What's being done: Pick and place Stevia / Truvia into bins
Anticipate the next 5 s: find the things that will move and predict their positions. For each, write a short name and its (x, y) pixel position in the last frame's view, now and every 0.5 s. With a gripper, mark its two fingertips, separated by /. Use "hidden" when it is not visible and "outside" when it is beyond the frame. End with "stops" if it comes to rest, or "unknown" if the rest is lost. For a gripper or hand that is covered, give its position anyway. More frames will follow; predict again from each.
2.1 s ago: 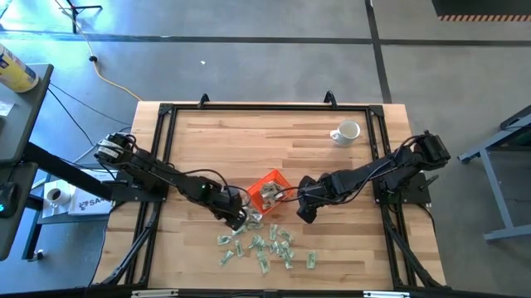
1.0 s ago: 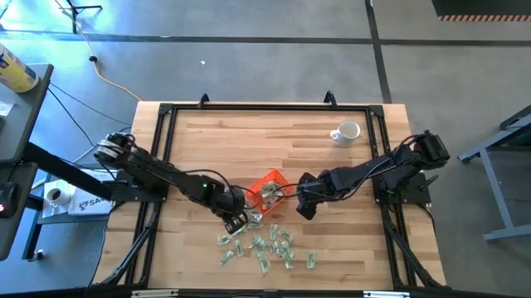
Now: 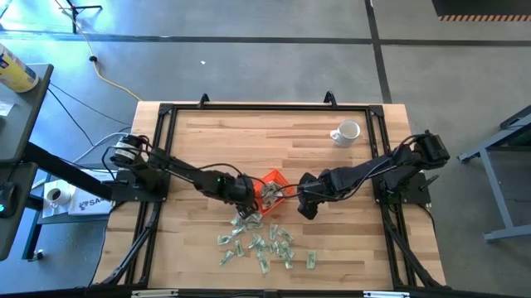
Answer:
green sweetener packet: hidden hidden (227, 202) hidden hidden hidden hidden hidden (269, 191) stops
robot's left gripper: (242, 194)/(249, 203) (232, 193)/(235, 198) (219, 190)/(225, 195) (220, 196)/(228, 199) (231, 189)/(230, 199) (227, 196)/(224, 204) (226, 199)/(225, 202) (247, 187)/(247, 188) (266, 182)/(267, 191) (237, 188)/(238, 200) (225, 203)/(225, 212)
robot's right gripper: (306, 203)/(314, 191) (306, 203)/(314, 191) (306, 203)/(314, 191) (306, 201)/(314, 189) (306, 204)/(313, 191) (306, 204)/(312, 191) (305, 204)/(312, 191) (310, 202)/(317, 188) (316, 203)/(322, 189) (324, 257)/(315, 241) (310, 267)/(302, 251)

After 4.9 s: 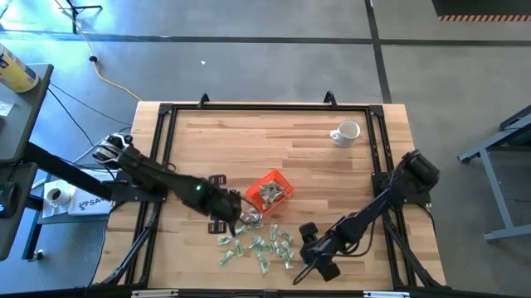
green sweetener packet: (224, 239) (224, 239) (224, 239) (224, 239) hidden hidden hidden hidden hidden (266, 191) (266, 191)
robot's left gripper: (227, 201)/(227, 210) (220, 202)/(220, 211) (216, 198)/(217, 206) (218, 220)/(221, 227) (218, 230)/(220, 238) (225, 235)/(226, 243) (225, 233)/(225, 239) (221, 205)/(221, 206) (264, 179)/(265, 183) (250, 194)/(252, 201) (217, 191)/(219, 198)
robot's right gripper: (311, 268)/(303, 252) (318, 248)/(315, 239) (300, 215)/(300, 214) (272, 187)/(272, 186) (275, 196)/(277, 181) (287, 196)/(287, 178) (290, 192)/(291, 174) (315, 176)/(320, 158) (324, 188)/(331, 172) (308, 204)/(312, 187) (288, 233)/(291, 218)

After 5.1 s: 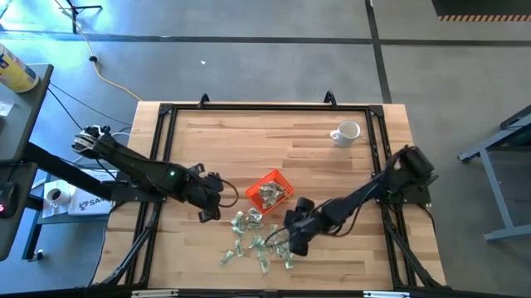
green sweetener packet: (285, 235) hidden hidden hidden hidden (271, 190) (271, 190) (271, 190) (271, 190) hidden hidden
robot's left gripper: (214, 190)/(216, 197) (207, 189)/(209, 196) (203, 190)/(204, 196) (201, 208)/(203, 213) (220, 223)/(220, 228) (219, 244)/(221, 248) (223, 253)/(232, 259) (222, 251)/(228, 256) (224, 224)/(224, 224) (258, 188)/(259, 189) (266, 185)/(269, 189)
robot's right gripper: (287, 237)/(290, 222) (283, 239)/(288, 226) (288, 225)/(289, 223) (272, 193)/(273, 192) (274, 202)/(279, 189) (296, 211)/(296, 193) (316, 208)/(319, 191) (318, 206)/(322, 190) (323, 206)/(329, 190) (319, 208)/(328, 194) (312, 207)/(323, 194)

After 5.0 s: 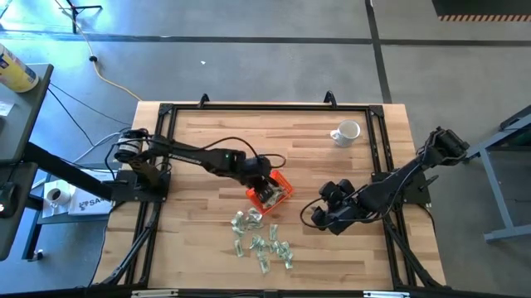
green sweetener packet: (238, 230) (238, 230) (238, 230) (238, 230) (238, 230) hidden hidden hidden (235, 231) (230, 231) (224, 230)
robot's left gripper: (266, 185)/(269, 189) (267, 180)/(271, 184) (274, 187)/(278, 191) (277, 191)/(281, 195) (234, 205)/(238, 210) (233, 218)/(238, 222) (223, 209)/(236, 216) (230, 213)/(239, 219) (226, 213)/(235, 221) (226, 217)/(227, 218) (224, 196)/(224, 196)
robot's right gripper: (312, 207)/(323, 194) (311, 203)/(321, 190) (309, 200)/(320, 188) (311, 200)/(321, 187) (310, 198)/(319, 185) (306, 195)/(314, 181) (306, 196)/(314, 181) (304, 193)/(311, 178) (303, 194)/(311, 180) (303, 193)/(311, 179) (301, 184)/(311, 172)

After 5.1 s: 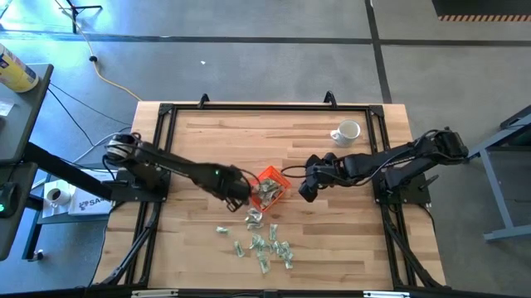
robot's left gripper: (225, 190)/(225, 190) (217, 177)/(224, 187) (218, 190)/(224, 197) (222, 186)/(225, 191) (220, 188)/(221, 189) (235, 180)/(235, 180) (268, 180)/(269, 181) (239, 183)/(246, 192) (227, 190)/(236, 199) (225, 191)/(233, 199) (221, 192)/(221, 192)
robot's right gripper: (301, 184)/(311, 171) (301, 183)/(311, 171) (301, 183)/(311, 171) (301, 184)/(311, 173) (301, 184)/(312, 173) (301, 183)/(312, 172) (302, 191)/(312, 178) (307, 195)/(315, 181) (302, 186)/(310, 173) (302, 189)/(310, 175) (307, 193)/(316, 179)

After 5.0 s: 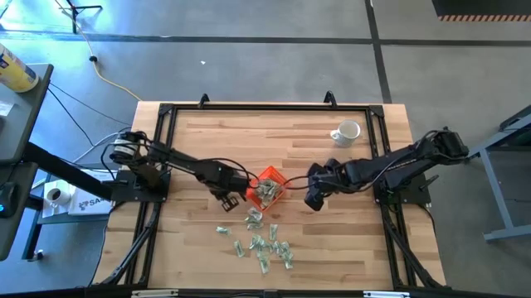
green sweetener packet: (223, 230) (223, 230) hidden hidden hidden hidden hidden hidden (266, 188) stops
robot's left gripper: (221, 192)/(221, 192) (266, 181)/(267, 182) (244, 182)/(250, 191) (230, 224)/(230, 236) (225, 229)/(224, 239) (224, 213)/(224, 213) (265, 182)/(265, 182) (252, 190)/(256, 204) (231, 236)/(240, 243) (234, 249)/(245, 251) (224, 226)/(231, 228)
robot's right gripper: (307, 193)/(316, 179) (311, 199)/(321, 186) (314, 203)/(323, 189) (312, 200)/(321, 186) (312, 200)/(321, 186) (314, 199)/(323, 185) (314, 199)/(323, 186) (313, 201)/(322, 187) (309, 194)/(318, 180) stops

